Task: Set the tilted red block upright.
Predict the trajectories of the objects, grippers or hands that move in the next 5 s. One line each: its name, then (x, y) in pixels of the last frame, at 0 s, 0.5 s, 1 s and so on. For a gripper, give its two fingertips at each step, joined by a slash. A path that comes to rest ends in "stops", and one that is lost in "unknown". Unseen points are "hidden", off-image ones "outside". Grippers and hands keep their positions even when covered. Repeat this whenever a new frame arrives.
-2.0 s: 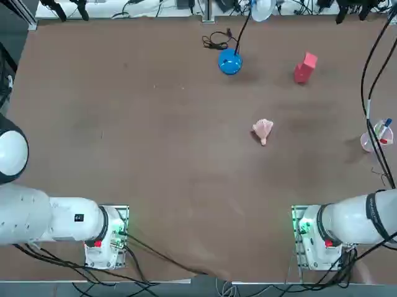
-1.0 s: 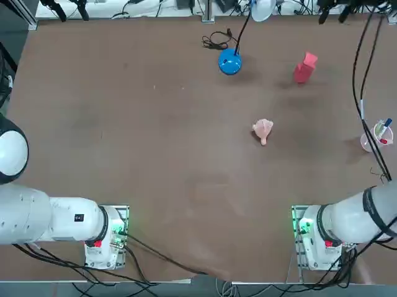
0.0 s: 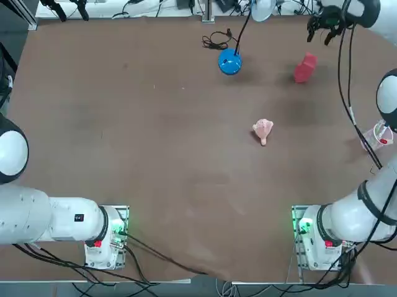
right gripper: (309, 41)/(326, 45) (305, 48)/(322, 53) (304, 54)/(320, 59) (303, 57)/(319, 63) (303, 58)/(318, 64) (302, 58)/(318, 64) (301, 60)/(317, 66) (301, 62)/(316, 68) (302, 62)/(316, 65) (302, 59)/(317, 57) (301, 60)/(315, 55)

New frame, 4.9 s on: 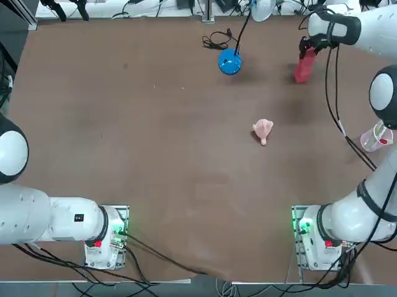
right gripper: (301, 59)/(315, 54) (301, 62)/(316, 57) (302, 64)/(316, 59) (302, 66)/(315, 60) stops

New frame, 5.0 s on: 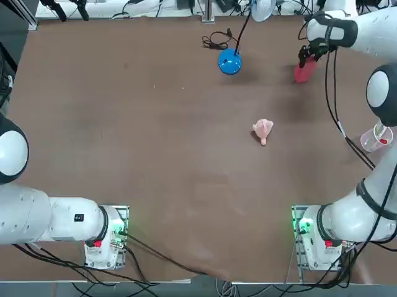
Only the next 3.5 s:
right gripper: (301, 67)/(316, 61) (300, 68)/(316, 62) (300, 66)/(316, 61) (301, 59)/(316, 54) (309, 40)/(325, 36) (319, 22)/(337, 17) (326, 19)/(347, 15) (329, 18)/(351, 14)

